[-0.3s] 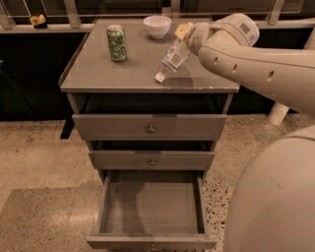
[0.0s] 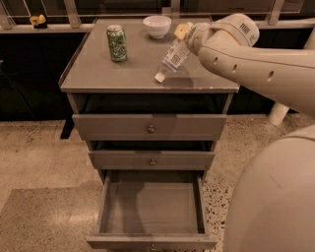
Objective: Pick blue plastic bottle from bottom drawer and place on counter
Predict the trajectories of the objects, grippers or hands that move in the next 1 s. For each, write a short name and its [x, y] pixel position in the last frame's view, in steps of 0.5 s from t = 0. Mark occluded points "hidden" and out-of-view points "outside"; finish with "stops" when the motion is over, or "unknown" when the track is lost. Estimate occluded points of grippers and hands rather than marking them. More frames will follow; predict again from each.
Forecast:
clear plastic bottle with blue label: [177, 52] [178, 55] [183, 61]

